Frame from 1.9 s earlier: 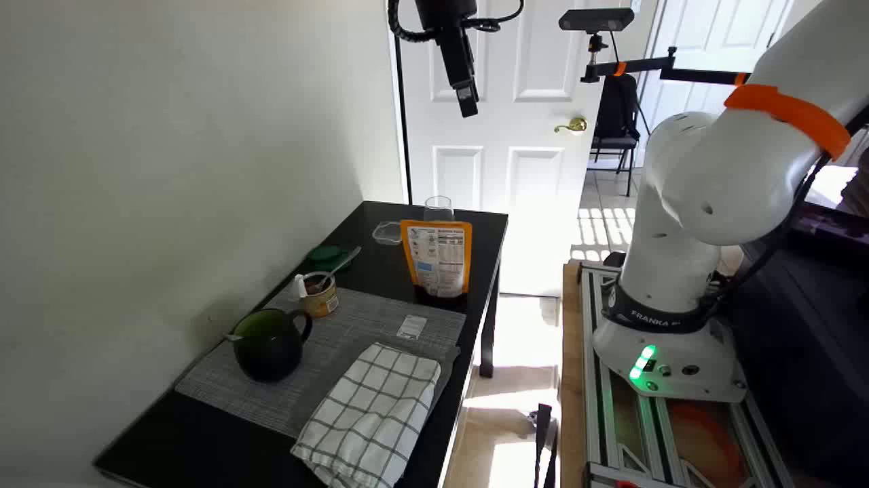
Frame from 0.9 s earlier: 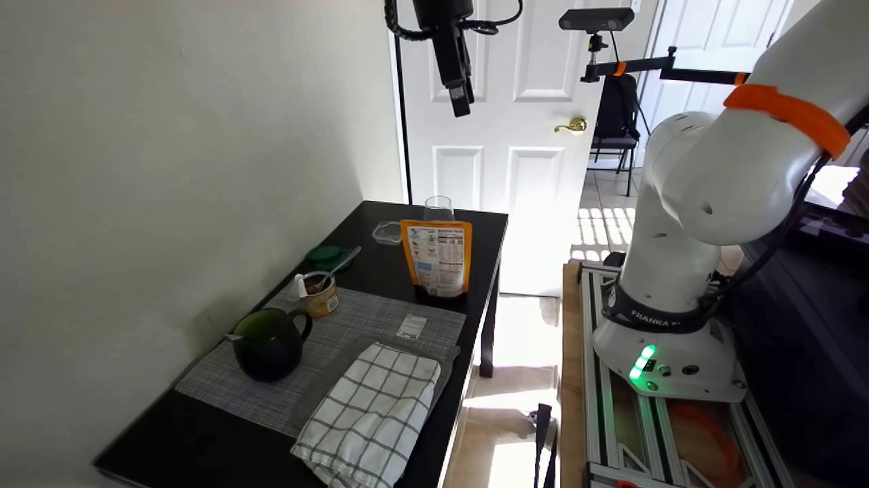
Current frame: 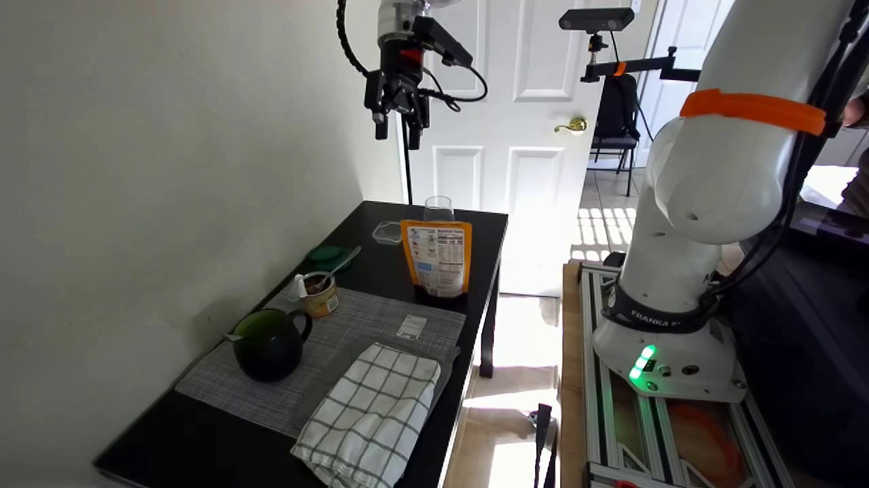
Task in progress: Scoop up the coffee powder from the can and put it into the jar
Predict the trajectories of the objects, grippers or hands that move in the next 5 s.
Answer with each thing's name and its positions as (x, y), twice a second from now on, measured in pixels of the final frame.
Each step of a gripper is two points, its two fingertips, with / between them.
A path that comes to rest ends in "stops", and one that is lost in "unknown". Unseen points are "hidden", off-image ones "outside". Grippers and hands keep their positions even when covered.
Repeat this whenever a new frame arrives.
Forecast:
gripper: (413, 149)/(383, 140) (409, 160)/(378, 153) (382, 182)/(353, 168) (394, 221)/(368, 208) (395, 234)/(368, 222) (385, 240)/(358, 229) (373, 254)/(349, 243) (361, 258)/(352, 253) stops

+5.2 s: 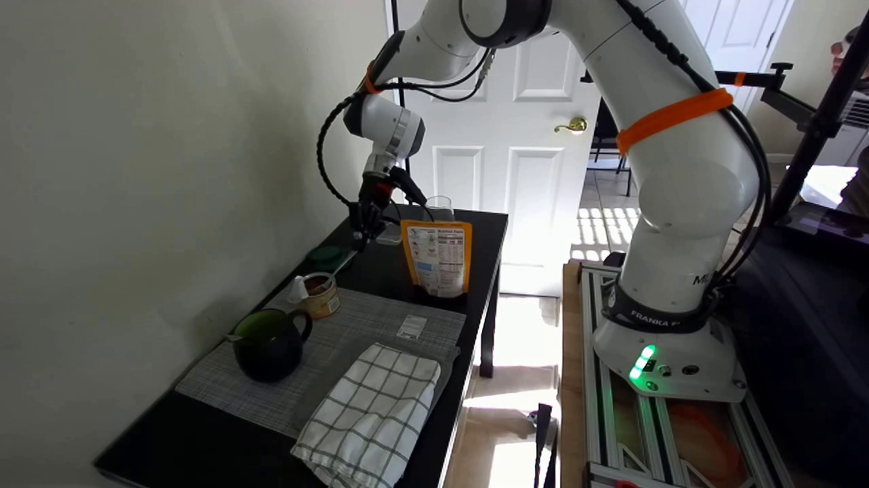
metal spoon: (333, 272) (334, 271) (337, 267) (357, 242) (362, 217) (334, 217) (329, 200) (354, 181) (376, 175) (386, 175) (393, 178)
gripper: (359, 252)/(357, 251) (360, 248)/(358, 246) (368, 239)/(366, 238) (386, 223)/(385, 221) (397, 200)/(396, 198) (365, 203)/(364, 201) (365, 183)/(365, 181) (390, 166)/(389, 164) (418, 162)/(417, 160) (419, 163)/(418, 161) (427, 166)/(426, 164)

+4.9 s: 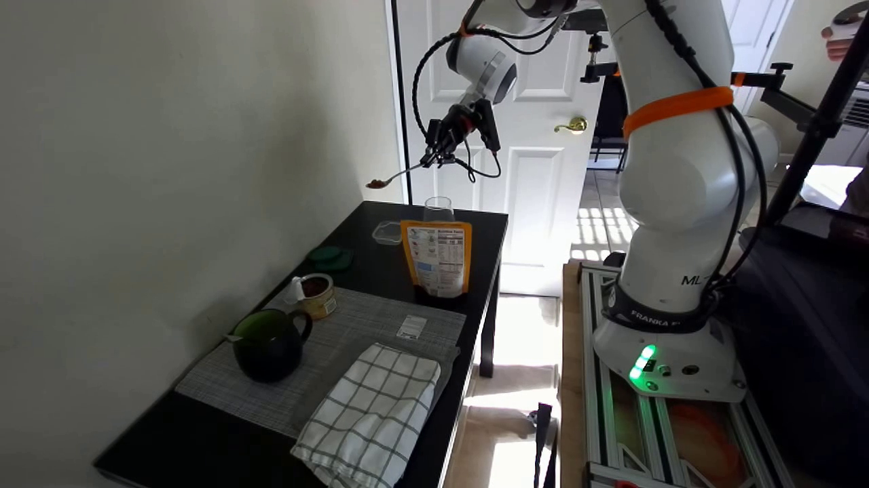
metal spoon: (391, 178) (399, 178) (399, 190) (397, 200) (398, 209) (403, 213) (405, 212) (405, 209) (406, 206) (404, 204) (399, 202)
gripper: (424, 166)/(423, 164) (430, 169)/(428, 166) (427, 179)/(425, 177) (423, 188)/(422, 186) (425, 194)/(423, 193) (430, 198)/(428, 196) (428, 190)/(426, 189) (430, 183)/(427, 182) (424, 181)/(422, 180) (421, 176)/(419, 176) (418, 175)/(415, 174)

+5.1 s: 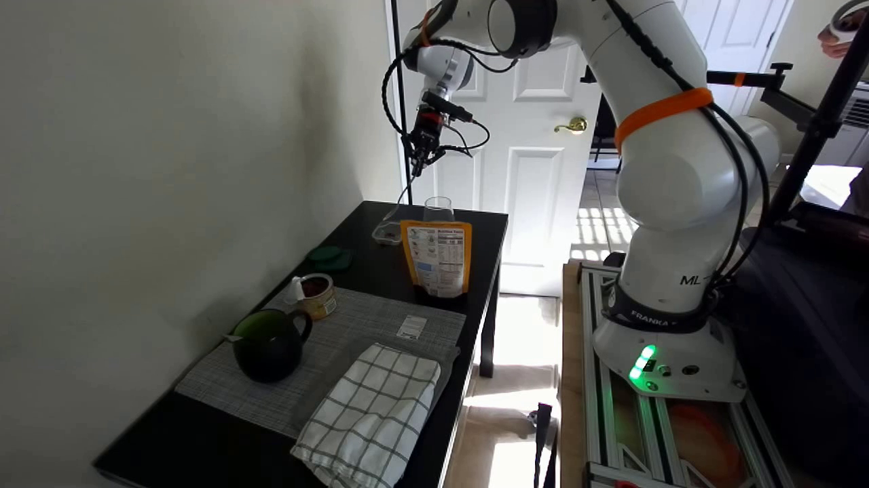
metal spoon: (398, 202) (389, 194) (368, 190) (349, 215) (348, 235) (311, 250) (290, 256) (282, 273) (281, 285) (278, 295) (270, 301)
gripper: (417, 176)/(415, 175) (412, 168)/(410, 167) (389, 161)/(387, 160) (371, 183)/(369, 183) (366, 199)/(364, 200) (326, 206)/(324, 207) (307, 211)/(306, 212) (296, 224)/(296, 225) (295, 234)/(296, 236) (291, 243)/(292, 245) (284, 253)/(285, 255)

